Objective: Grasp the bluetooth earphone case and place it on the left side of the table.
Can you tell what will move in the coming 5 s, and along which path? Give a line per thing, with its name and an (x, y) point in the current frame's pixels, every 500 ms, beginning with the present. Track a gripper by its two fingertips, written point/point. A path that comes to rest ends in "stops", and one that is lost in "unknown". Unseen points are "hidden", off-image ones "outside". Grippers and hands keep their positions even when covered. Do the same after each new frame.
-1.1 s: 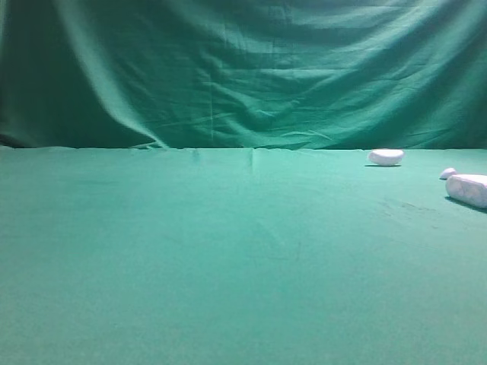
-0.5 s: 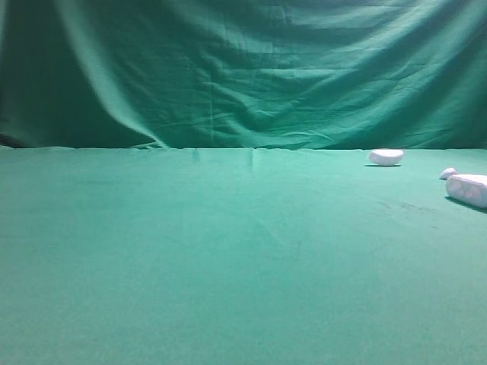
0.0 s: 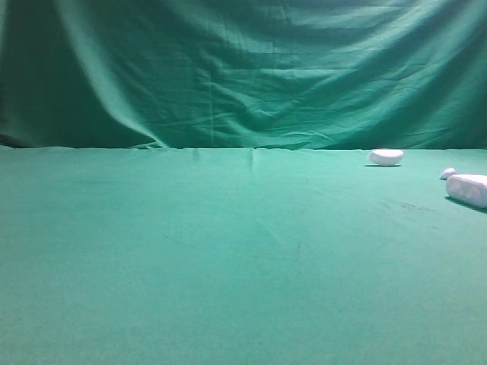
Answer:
white earphone case: (471, 190) (471, 190) (471, 190) (471, 190) (470, 187) (462, 167) (455, 148) (280, 120) (47, 148) (25, 189) (25, 189)
black robot gripper: outside outside outside outside (462, 156)/(485, 155) (445, 154)/(483, 152) (427, 153)/(480, 148) (252, 131)/(307, 126) (18, 161)/(80, 159) (1, 182)/(76, 184) (31, 37)/(95, 43)

